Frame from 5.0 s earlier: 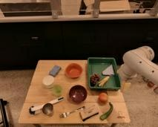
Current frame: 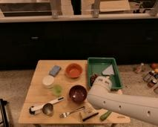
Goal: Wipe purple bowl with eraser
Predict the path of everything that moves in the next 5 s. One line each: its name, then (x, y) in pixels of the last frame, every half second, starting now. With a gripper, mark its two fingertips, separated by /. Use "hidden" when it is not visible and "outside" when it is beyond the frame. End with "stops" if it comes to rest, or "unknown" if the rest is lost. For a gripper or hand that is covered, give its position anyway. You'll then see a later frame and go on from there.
robot's right gripper: (95, 107)/(94, 105) (95, 107)/(93, 105) (94, 109)/(91, 104) (96, 118)/(86, 102) (96, 122)/(85, 103) (96, 122)/(86, 104) (96, 123)/(87, 104) (94, 124)/(86, 106) (94, 117)/(90, 108) (94, 113)/(92, 109) (95, 113)/(93, 108)

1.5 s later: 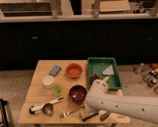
wooden block eraser with black felt: (89, 113) (89, 113) (89, 113) (90, 112) (90, 112) (90, 112) (90, 112) (90, 112) (90, 111) (90, 110) (89, 108)
robot's right gripper: (96, 118)/(86, 102) (96, 122)/(85, 103) (96, 122)/(86, 104) (96, 123)/(87, 104) (94, 124)/(86, 106) (94, 117)/(90, 108) (94, 113)/(92, 109) (95, 113)/(93, 108) (95, 111)/(94, 108) (96, 110)/(95, 106) (97, 108)/(96, 106)

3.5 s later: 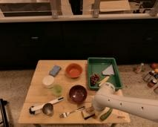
wooden block eraser with black felt: (90, 112) (90, 111) (90, 110) (89, 108) (89, 107) (89, 106) (88, 105) (88, 103) (88, 102) (87, 101) (87, 100)
robot's right gripper: (95, 113)/(93, 108) (95, 111)/(94, 108) (96, 110)/(95, 106) (97, 108)/(96, 106) (98, 107)/(97, 105) (99, 105)/(98, 104) (100, 103)/(99, 101) (100, 101)/(99, 99) (97, 99)/(96, 97) (92, 98)/(92, 97) (91, 97)/(90, 95)

